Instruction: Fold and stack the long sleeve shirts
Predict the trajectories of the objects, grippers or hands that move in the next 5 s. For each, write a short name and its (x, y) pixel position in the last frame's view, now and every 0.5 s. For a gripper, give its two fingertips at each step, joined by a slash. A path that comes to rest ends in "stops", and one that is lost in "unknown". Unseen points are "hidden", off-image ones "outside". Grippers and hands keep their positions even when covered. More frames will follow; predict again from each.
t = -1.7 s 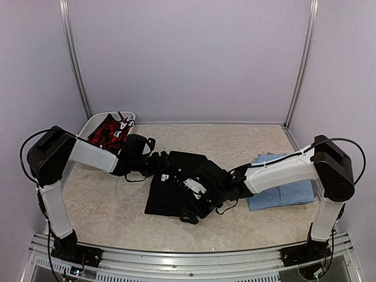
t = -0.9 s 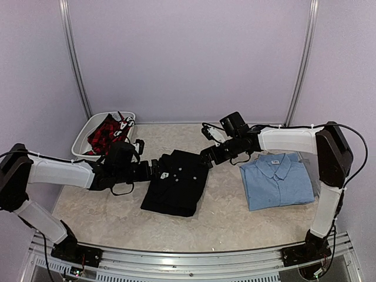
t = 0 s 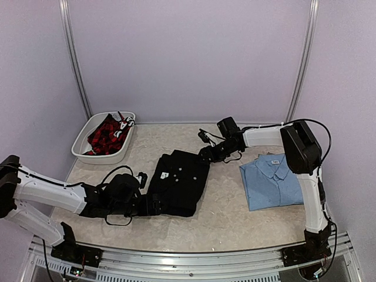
folded black button-up shirt: (177, 183) (184, 188) (188, 192) (186, 194) (184, 195) (182, 196) (181, 198) (182, 197) (188, 192) stops
robot's left gripper: (148, 207)/(167, 205) (146, 210)/(165, 207) (143, 194)/(162, 189) (141, 198)/(159, 193) (146, 201)/(160, 193) (149, 202)/(159, 195) (153, 203)/(163, 198) (153, 204)/(163, 199) (151, 191)/(162, 188) (152, 187)/(164, 184) (154, 196)/(164, 192)
robot's right gripper: (195, 163)/(204, 162) (209, 174)/(209, 174) (215, 198)/(220, 198) (214, 188)/(229, 188) (209, 188)/(219, 191) (209, 193)/(215, 197) (205, 195)/(209, 199) (206, 195)/(207, 195) (213, 188)/(213, 188) (215, 188)/(229, 190) (209, 187)/(219, 191)

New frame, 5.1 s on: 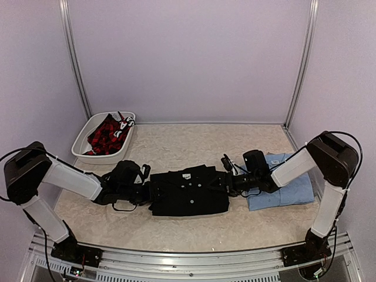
folded black button-up shirt: (190, 192) (193, 192) (211, 182) (247, 174) (264, 174) (274, 174) (275, 175) stops
robot's left gripper: (157, 198)/(167, 194) (158, 199)/(168, 195) (145, 180)/(157, 177) (148, 180)/(159, 178) (154, 179)/(166, 177) (164, 179)/(175, 177) (167, 180)/(177, 178) (165, 180)/(176, 179) (139, 147)/(159, 144) (96, 121)/(115, 112) (80, 113)/(101, 106)
robot's right gripper: (207, 188)/(216, 192) (211, 195)/(213, 196) (228, 173)/(228, 173) (266, 167)/(267, 167) (285, 159)/(286, 159) (294, 167)/(297, 167) (297, 173)/(305, 173) (302, 166)/(320, 165) (286, 137)/(305, 140) (284, 119)/(303, 120) (286, 113)/(305, 113)

